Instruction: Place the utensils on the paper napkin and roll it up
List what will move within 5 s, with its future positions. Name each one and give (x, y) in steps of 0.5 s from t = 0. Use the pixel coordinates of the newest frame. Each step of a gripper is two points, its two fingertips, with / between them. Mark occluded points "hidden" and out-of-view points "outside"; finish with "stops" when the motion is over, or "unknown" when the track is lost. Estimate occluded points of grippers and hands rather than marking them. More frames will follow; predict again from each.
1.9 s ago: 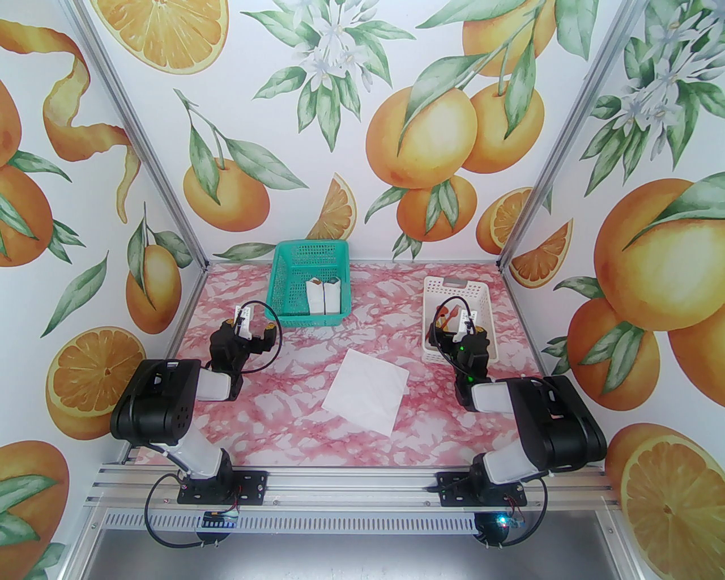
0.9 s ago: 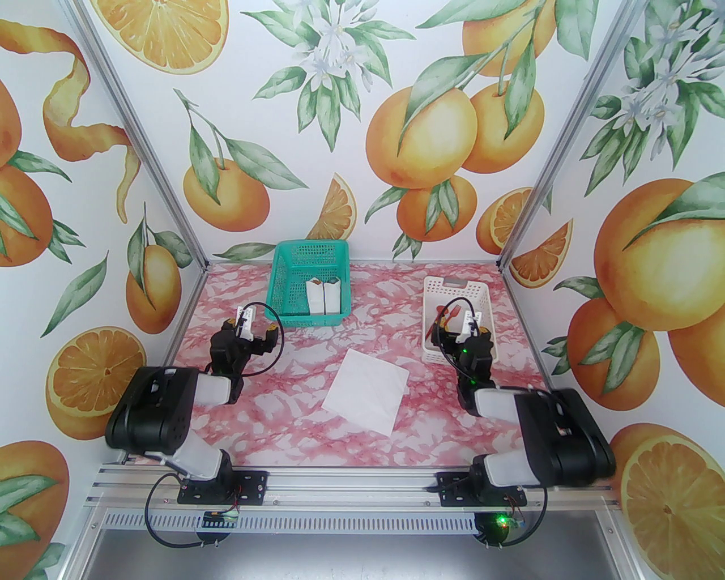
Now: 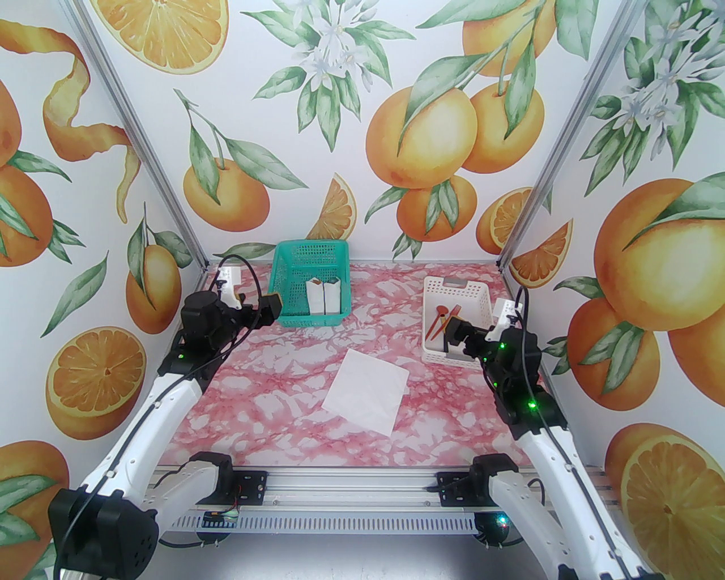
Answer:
left gripper: (273, 296)/(281, 301) (299, 327)/(301, 333) (322, 357)/(323, 362) (334, 371)/(334, 377) (345, 385)/(345, 391) (341, 388)/(341, 394) (344, 393)/(344, 399) (348, 393)/(347, 398) (353, 387)/(352, 393) (351, 361)/(350, 366) (321, 320)/(341, 336)
right gripper: (445, 330)/(452, 323) (437, 344)/(443, 339) (432, 349)/(437, 342) (430, 350)/(435, 343) (428, 351)/(433, 344) (427, 352)/(432, 345) (427, 352)/(432, 346) (427, 352)/(432, 346) (428, 344)/(433, 336) (428, 331)/(434, 322) (430, 325)/(437, 315)

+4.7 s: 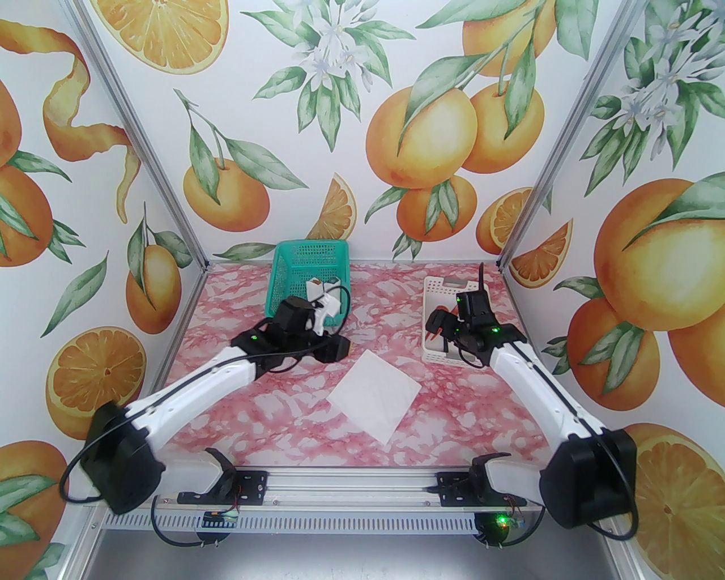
red fork: (445, 322) (445, 322) (445, 322) (445, 322) (446, 321) (446, 321) (447, 320) (452, 315) (459, 307) (453, 313) (426, 333)
left gripper: (348, 344)/(347, 350) (302, 302)/(337, 326) (287, 290)/(333, 327) (296, 298)/(335, 336) (297, 298)/(335, 335) stops
right gripper: (427, 326)/(434, 316) (432, 324)/(440, 314) (435, 322)/(443, 314) (436, 320)/(446, 318) (437, 317)/(448, 323) (440, 317)/(448, 322) (443, 317)/(448, 321) (449, 313)/(453, 316) (456, 306)/(461, 309) (449, 312)/(454, 314) (423, 333)/(427, 334)

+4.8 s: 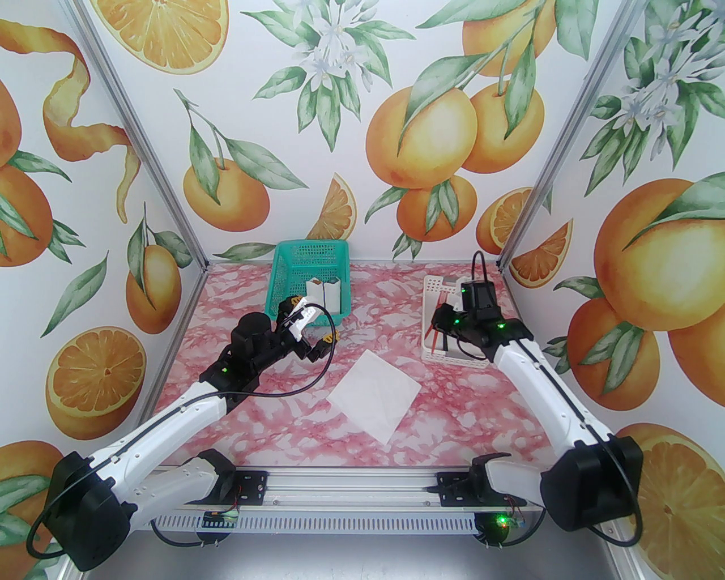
red fork: (438, 322) (407, 350) (386, 372) (382, 382) (378, 388) stops
left gripper: (298, 299)/(336, 336) (307, 304)/(337, 346) (319, 315)/(342, 362) (324, 321)/(344, 369) stops
right gripper: (435, 322)/(439, 323) (404, 350)/(409, 350) (383, 372)/(389, 372) (379, 382)/(384, 382) (375, 388)/(380, 388) (373, 387)/(378, 387) (372, 387)/(379, 387) (371, 384)/(379, 384) (370, 382)/(379, 382) (373, 375)/(383, 376) (383, 362)/(393, 363)

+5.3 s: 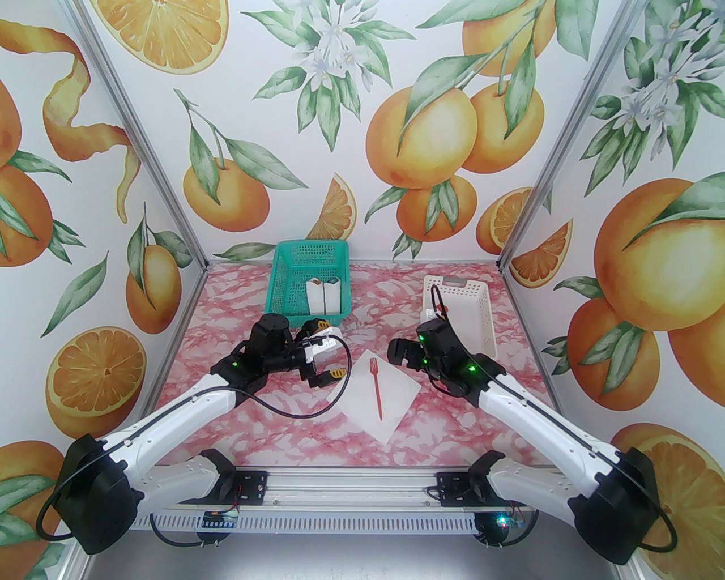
right gripper: (390, 355)/(399, 356) (405, 346)/(414, 347) (421, 330)/(430, 334) (429, 323)/(438, 327) (429, 322)/(438, 327) (429, 316)/(439, 322) stops

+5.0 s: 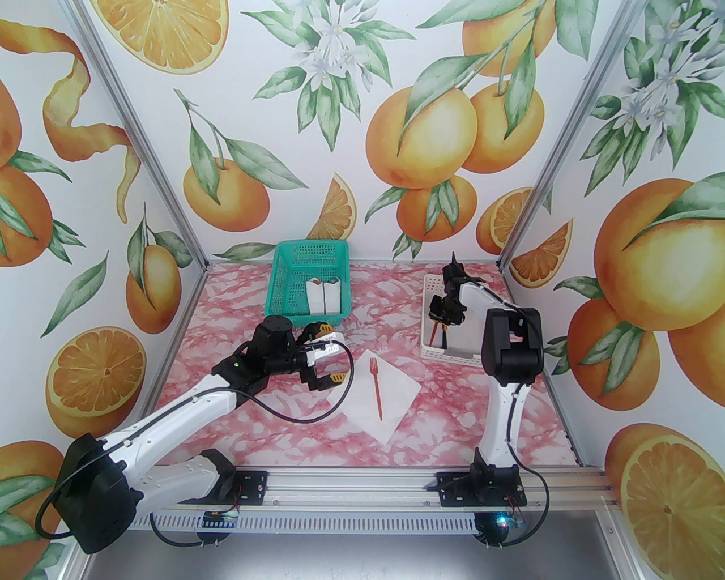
red spoon: (437, 322) (443, 309) (446, 301) (432, 313) (412, 338) (397, 359) (386, 373) (383, 379) (382, 382) stops
right gripper: (434, 316)/(439, 318) (439, 304)/(445, 306) (442, 298)/(448, 300) (428, 311)/(434, 312) (408, 337)/(414, 337) (394, 357)/(399, 357) (384, 369)/(389, 369) (380, 375)/(384, 375) (378, 378)/(383, 378) stops

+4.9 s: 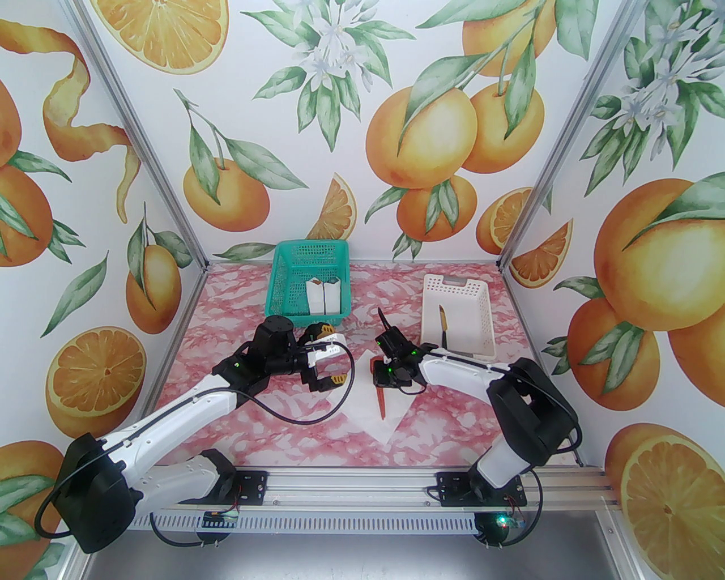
right gripper: (376, 381)/(382, 381) (374, 381)/(384, 381) (375, 377)/(385, 377) (384, 366)/(394, 366) (404, 344)/(414, 345) (418, 328)/(429, 329) (424, 321)/(435, 323) (430, 317)/(441, 318) (432, 323)/(444, 324) (435, 328)/(447, 330) (436, 332)/(449, 333)

